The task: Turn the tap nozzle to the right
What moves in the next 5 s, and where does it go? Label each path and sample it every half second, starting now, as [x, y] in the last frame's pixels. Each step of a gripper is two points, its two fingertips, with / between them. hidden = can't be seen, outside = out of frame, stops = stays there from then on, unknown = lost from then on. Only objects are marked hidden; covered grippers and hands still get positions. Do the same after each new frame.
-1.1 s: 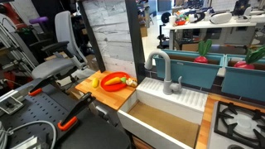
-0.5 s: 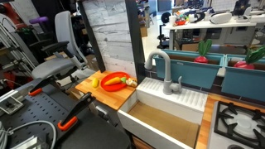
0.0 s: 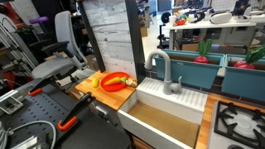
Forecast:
gripper: outside outside [114, 17]/[110, 9] [139, 29]/[135, 18] [147, 45]/[145, 32] [150, 59]/[148, 45] [153, 63]/[151, 50] [151, 63]/[150, 58] [150, 63]/[150, 60] [150, 68]/[148, 64] [154, 70]/[151, 67]

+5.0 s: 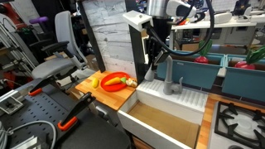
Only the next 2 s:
gripper: [154, 70]/[151, 67] [163, 75]/[156, 71] [176, 76]/[157, 69] [175, 71]/[148, 64] [135, 52]/[111, 47]

